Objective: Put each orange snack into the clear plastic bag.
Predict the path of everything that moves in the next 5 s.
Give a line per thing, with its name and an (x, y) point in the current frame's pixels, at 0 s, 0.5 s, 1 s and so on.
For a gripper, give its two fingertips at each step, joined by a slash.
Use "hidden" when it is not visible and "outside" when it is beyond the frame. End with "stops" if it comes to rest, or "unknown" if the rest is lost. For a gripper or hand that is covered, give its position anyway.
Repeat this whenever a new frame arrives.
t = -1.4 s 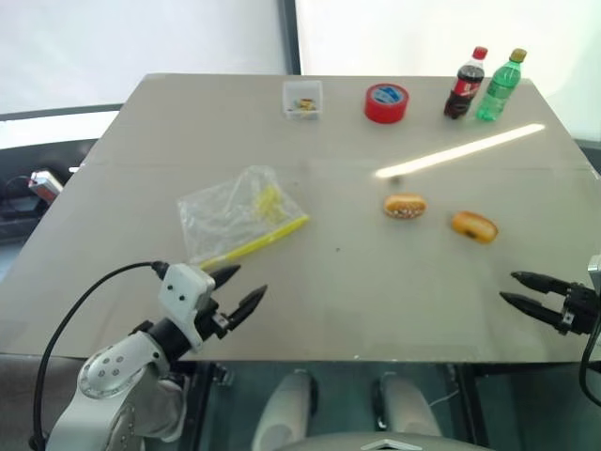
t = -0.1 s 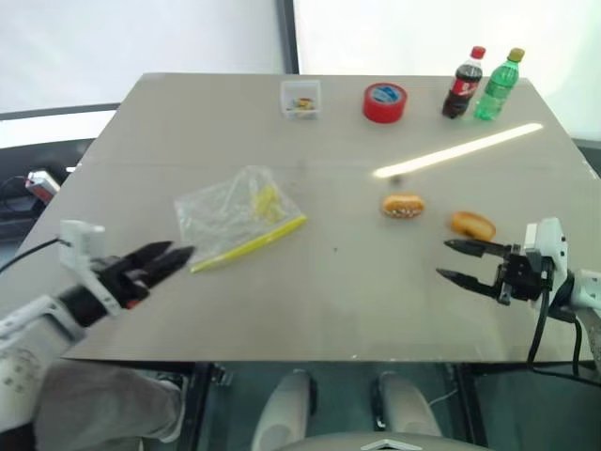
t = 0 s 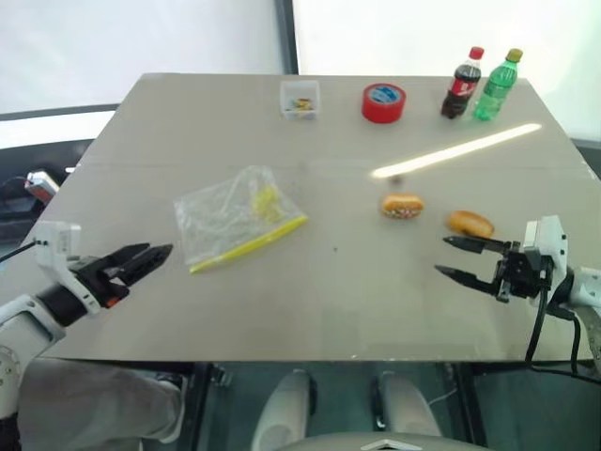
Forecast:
clear plastic bag with yellow zipper: (239, 217) (264, 224) (290, 230) (316, 236) (330, 240) (327, 217) (317, 202) (308, 194) (307, 197) (307, 194) (317, 193)
left gripper: (150, 244)/(174, 245) (197, 244)/(213, 245) (244, 244)/(252, 245) (287, 246)/(290, 247) (304, 252)/(307, 253) (230, 208)/(246, 208) (250, 210)/(265, 220) (285, 220)/(297, 238) (290, 224)/(300, 241) (293, 222)/(298, 230) (295, 220)/(298, 226)
right gripper: (442, 239)/(434, 266) (431, 239)/(423, 265) (419, 240)/(411, 264) (393, 240)/(387, 263) (377, 238)/(381, 250) (371, 215)/(375, 223) (360, 198)/(363, 205) (350, 189)/(352, 195) (348, 188)/(350, 195) (348, 188)/(350, 195) (371, 194)/(360, 208)

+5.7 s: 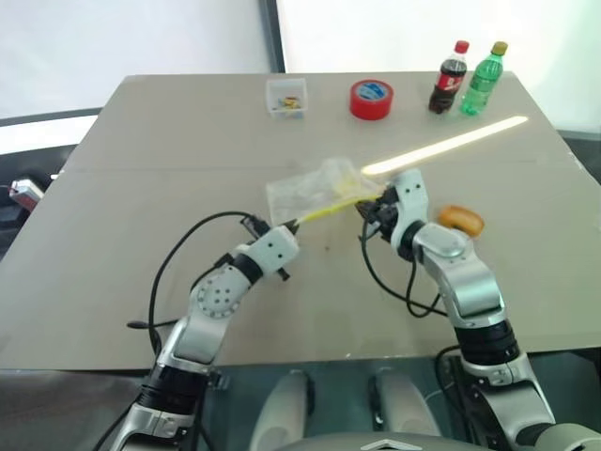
clear plastic bag with yellow zipper: (322, 193) (320, 190) (321, 187) (317, 193) (319, 190) (316, 189) (313, 186) (315, 186) (320, 186) (329, 187) (335, 188)
orange bun with toppings: hidden (393, 199) (393, 197) (394, 198) (394, 198) (394, 198) (393, 198) (395, 207) (382, 205) (363, 198) (350, 197)
left gripper: (296, 219)/(300, 225) (302, 220)/(306, 225) (305, 217)/(308, 222) (302, 215)/(305, 220) (300, 213)/(303, 218) (293, 213)/(297, 218) (290, 210)/(294, 215) (290, 210)/(294, 215) (299, 210)/(303, 214) (311, 210)/(314, 215) (326, 213)/(329, 217)
right gripper: (368, 199)/(355, 204) (349, 195)/(340, 202) (325, 182)/(317, 207) (343, 188)/(338, 222) (374, 175)/(360, 216) (408, 179)/(380, 202) (401, 192)/(380, 207) (397, 198)/(392, 206) (386, 194)/(380, 201) (367, 188)/(361, 195) (358, 192)/(352, 199)

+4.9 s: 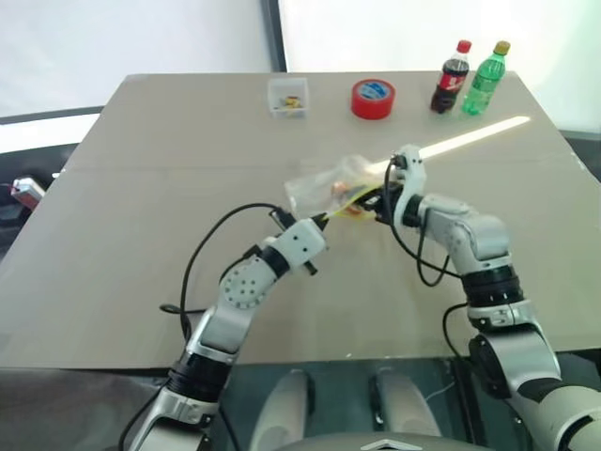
clear plastic bag with yellow zipper: (334, 189) (340, 186) (357, 203) (357, 204) (347, 204) (340, 205) (341, 207) (342, 206) (343, 205) (338, 207) (335, 208)
orange bun with toppings: (348, 198) (359, 193) (371, 210) (368, 211) (361, 213) (355, 213) (363, 213) (365, 214) (364, 215) (358, 217) (354, 217)
left gripper: (326, 213)/(329, 218) (328, 210)/(331, 215) (326, 209)/(329, 213) (325, 210)/(328, 214) (318, 210)/(321, 215) (313, 212)/(316, 216) (312, 213)/(314, 218) (314, 212)/(318, 217) (314, 212)/(318, 217) (304, 216)/(307, 221) (301, 217)/(304, 222)
right gripper: (358, 194)/(352, 201) (361, 184)/(351, 193) (381, 207)/(364, 219) (377, 199)/(359, 206) (363, 197)/(346, 206) (356, 204)/(339, 217) (349, 212)/(336, 231) (350, 201)/(335, 225) (362, 204)/(345, 233) (444, 198)/(419, 220) (494, 212)/(464, 231)

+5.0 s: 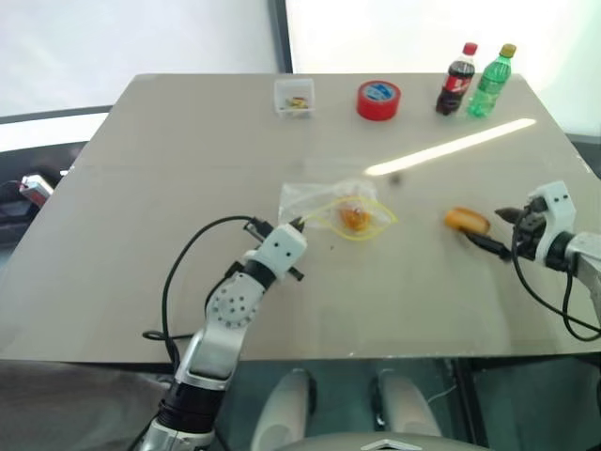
clear plastic bag with yellow zipper: (335, 208) (335, 208) (334, 207) (337, 204) (341, 203) (342, 201) (345, 202) (346, 202) (348, 199) (353, 184) (355, 185)
orange bun with toppings: (354, 217) (355, 217) (354, 216) (355, 215) (359, 212) (364, 210) (364, 209) (364, 209) (365, 204) (360, 193) (357, 198)
plain orange bun: (467, 222) (468, 219) (426, 218) (376, 219) (350, 209) (347, 212) (346, 213) (345, 212) (345, 205) (340, 191) (336, 193)
left gripper: (301, 217)/(304, 222) (299, 216)/(302, 221) (300, 213)/(303, 218) (308, 211)/(312, 215) (320, 214)/(323, 218) (321, 214)/(324, 219) (319, 214)/(321, 219) (316, 212)/(319, 217) (313, 204)/(316, 209) (318, 166)/(321, 171) (328, 154)/(331, 160)
right gripper: (495, 211)/(464, 232) (480, 213)/(467, 222) (436, 211)/(422, 219) (386, 213)/(374, 221) (354, 199)/(343, 208) (367, 198)/(343, 226) (415, 199)/(390, 229) (408, 197)/(393, 227) (408, 203)/(406, 211) (409, 166)/(404, 184) (400, 150)/(391, 184)

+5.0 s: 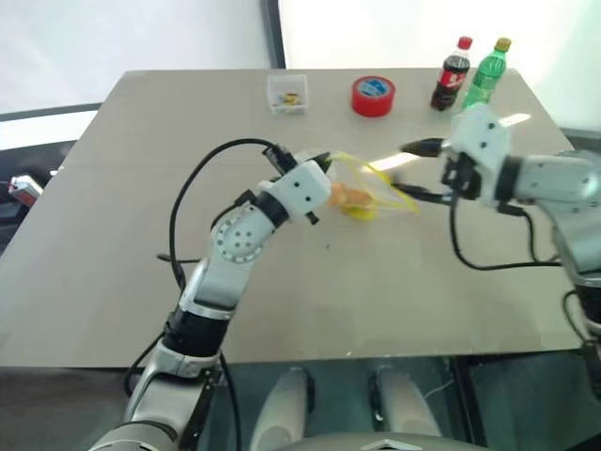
clear plastic bag with yellow zipper: (355, 185) (356, 186) (357, 186) (357, 186) (358, 188) (358, 188) (358, 189) (352, 191) (350, 191) (352, 190) (350, 217)
orange bun with toppings: (357, 198) (358, 198) (359, 198) (359, 198) (358, 200) (357, 201) (357, 201) (357, 198) (362, 195) (363, 195) (368, 211)
plain orange bun: (336, 194) (337, 194) (338, 195) (338, 196) (338, 198) (338, 199) (337, 199) (333, 200) (338, 200) (337, 200) (338, 213)
left gripper: (329, 153)/(332, 159) (330, 154)/(333, 160) (332, 154)/(333, 161) (332, 156)/(333, 163) (332, 158)/(333, 164) (331, 158)/(333, 164) (331, 158)/(333, 164) (316, 165)/(318, 171) (310, 164)/(313, 170) (311, 162)/(314, 167) (290, 216)/(304, 232)
right gripper: (399, 148)/(390, 184) (370, 143)/(362, 176) (345, 145)/(341, 166) (340, 149)/(337, 176) (334, 156)/(333, 168) (335, 157)/(334, 167) (335, 159)/(335, 166) (361, 167)/(361, 174) (397, 169)/(395, 176) (407, 169)/(405, 176) (428, 223)/(423, 249)

